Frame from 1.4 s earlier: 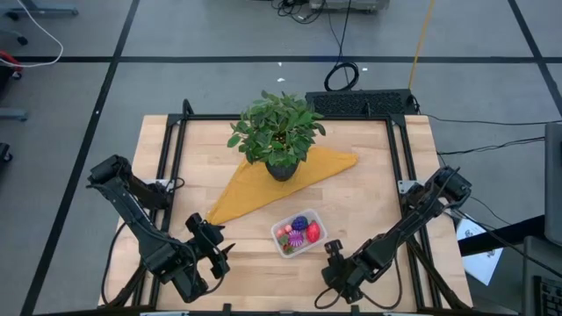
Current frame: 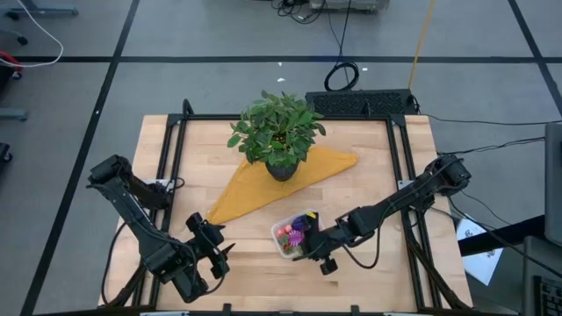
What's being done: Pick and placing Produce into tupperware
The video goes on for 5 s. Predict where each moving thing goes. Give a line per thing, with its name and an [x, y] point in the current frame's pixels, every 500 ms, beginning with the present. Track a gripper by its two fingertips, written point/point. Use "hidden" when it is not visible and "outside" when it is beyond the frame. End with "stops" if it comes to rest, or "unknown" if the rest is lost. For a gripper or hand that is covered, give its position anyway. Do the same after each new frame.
robot's left gripper: [226, 228]/[235, 244] [226, 228]/[235, 244] [226, 228]/[235, 244] [227, 226]/[237, 242] [213, 231]/[220, 250] [215, 196]/[225, 211] [199, 166]/[207, 178] [198, 165]/[206, 177] [193, 157]/[200, 169] [199, 168]/[204, 179] [211, 181]/[214, 198]
robot's right gripper: [302, 252]/[299, 245] [305, 252]/[300, 240] [302, 253]/[296, 239] [337, 283]/[327, 266] [354, 279]/[344, 263] [340, 225]/[335, 210] [343, 196]/[339, 182] [359, 191]/[355, 176] [373, 189]/[369, 173] [376, 189]/[371, 174] [378, 188]/[372, 172]

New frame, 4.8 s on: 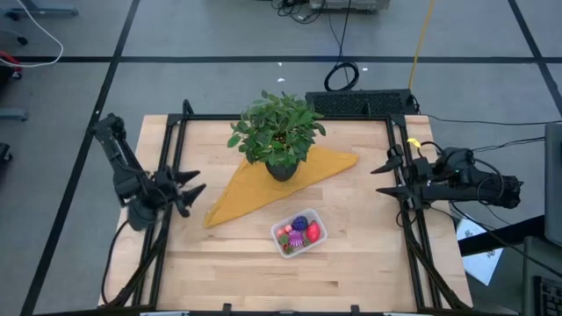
robot's left gripper: [201, 172]/[206, 184] [228, 176]/[229, 192] [230, 172]/[231, 187] [215, 174]/[216, 191] [209, 187]/[210, 204] [208, 186]/[210, 203] [213, 187]/[214, 203] [222, 178]/[223, 194] [221, 170]/[224, 186] stops
robot's right gripper: [376, 189]/[371, 173] [376, 190]/[370, 175] [367, 188]/[363, 174] [374, 192]/[369, 177] [362, 194]/[358, 180] [355, 195]/[352, 182] [355, 195]/[352, 182] [355, 197]/[352, 184] [353, 191]/[351, 178] stops

